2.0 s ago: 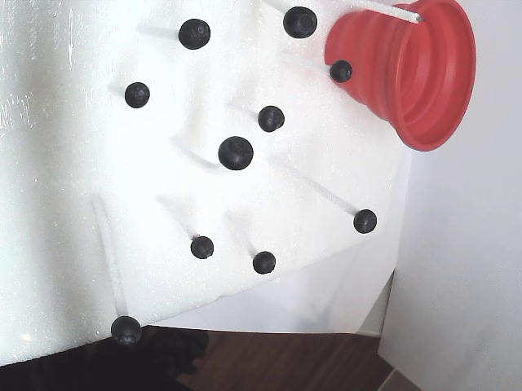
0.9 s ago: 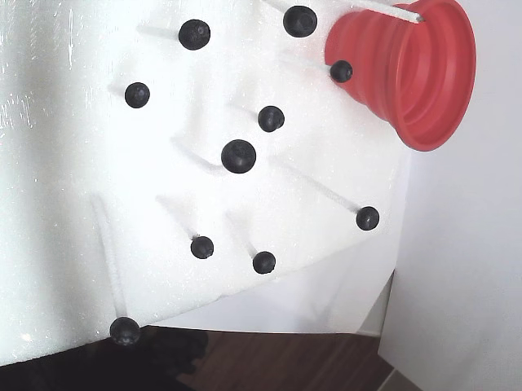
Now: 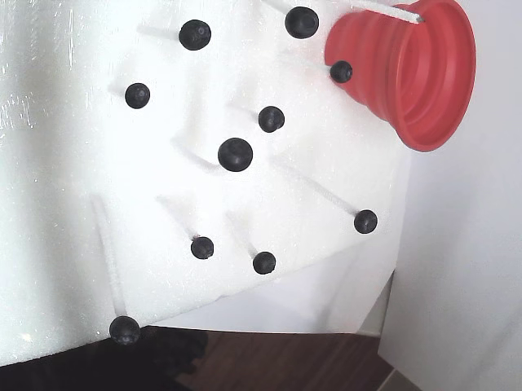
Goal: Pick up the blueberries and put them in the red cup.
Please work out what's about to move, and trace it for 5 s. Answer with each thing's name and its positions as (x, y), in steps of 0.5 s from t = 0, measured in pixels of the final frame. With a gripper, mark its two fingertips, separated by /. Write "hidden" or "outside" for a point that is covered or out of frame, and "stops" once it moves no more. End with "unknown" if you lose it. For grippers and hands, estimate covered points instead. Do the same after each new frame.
black gripper with pink fingertips: outside outside outside outside (472, 368)/(494, 384) (449, 337)/(472, 353) (427, 306)/(450, 322) (407, 279)/(430, 295) (390, 261)/(417, 276) (373, 243)/(404, 258) (359, 234)/(392, 248)

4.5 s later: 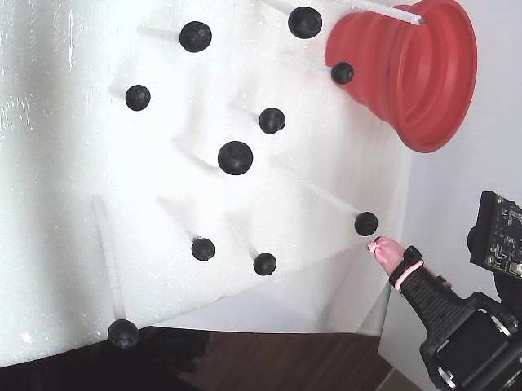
black gripper with pink fingertips: (374, 244)/(405, 259) (360, 234)/(392, 249) (346, 225)/(380, 238) (340, 217)/(375, 229) (341, 215)/(372, 225) (345, 216)/(372, 225) (349, 216)/(375, 225) (365, 214)/(390, 223) (409, 184)/(430, 197) (413, 159)/(431, 173) (422, 134)/(438, 149)

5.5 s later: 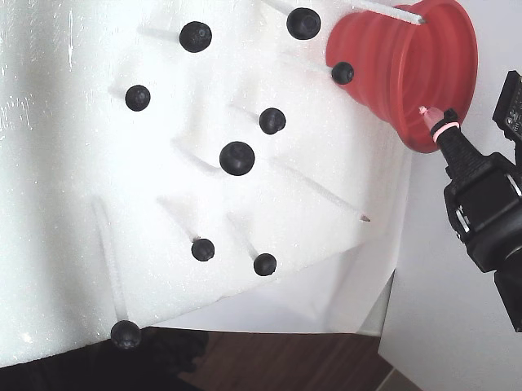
black gripper with pink fingertips: (426, 111)/(440, 127) (425, 114)/(438, 132) (424, 117)/(435, 137) (418, 119)/(432, 141) (397, 128)/(414, 150) (372, 128)/(401, 148) (354, 118)/(383, 137) (335, 109)/(365, 125) (321, 99)/(350, 115) (318, 85)/(347, 104) (310, 71)/(342, 90)

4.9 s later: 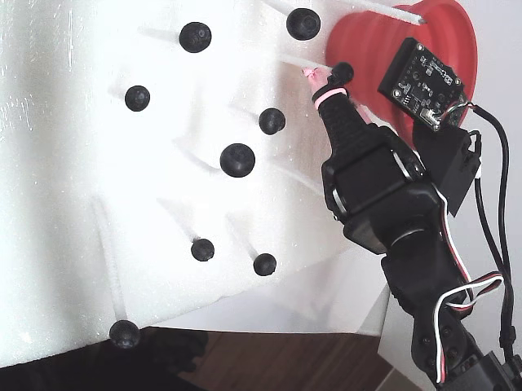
black gripper with pink fingertips: (311, 72)/(342, 91) (308, 64)/(341, 83) (318, 51)/(344, 69) (320, 44)/(345, 64) (325, 46)/(349, 64) (326, 51)/(349, 68) (333, 56)/(355, 73) (340, 65)/(362, 82) (349, 77)/(372, 94) (390, 76)/(410, 93) (402, 96)/(420, 112)

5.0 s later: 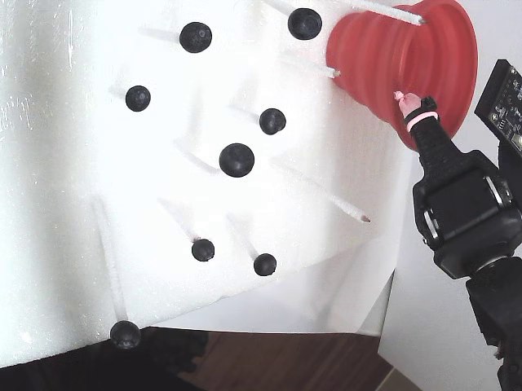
black gripper with pink fingertips: (402, 96)/(420, 112) (404, 88)/(421, 106) (406, 80)/(423, 99) (409, 72)/(424, 93) (399, 74)/(425, 95) (386, 77)/(423, 98) (354, 81)/(403, 96) (332, 75)/(384, 87) (285, 71)/(342, 79) (265, 55)/(324, 62) (266, 23)/(325, 36)

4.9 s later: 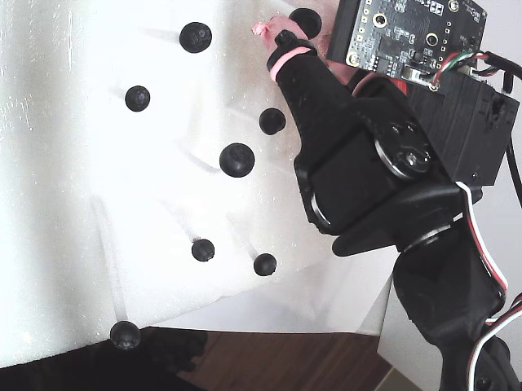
blueberry: (303, 24) (303, 24) (307, 24) (307, 26) (328, 26) (345, 51) (357, 76) hidden hidden hidden hidden
black gripper with pink fingertips: (268, 25)/(326, 37) (262, 15)/(318, 29) (269, 11)/(318, 25) (271, 13)/(318, 28) (292, 11)/(339, 26) (310, 36)/(356, 48) (329, 66)/(374, 77) (365, 90)/(404, 102) (402, 113)/(434, 127) (424, 114)/(448, 131) (439, 110)/(456, 130)

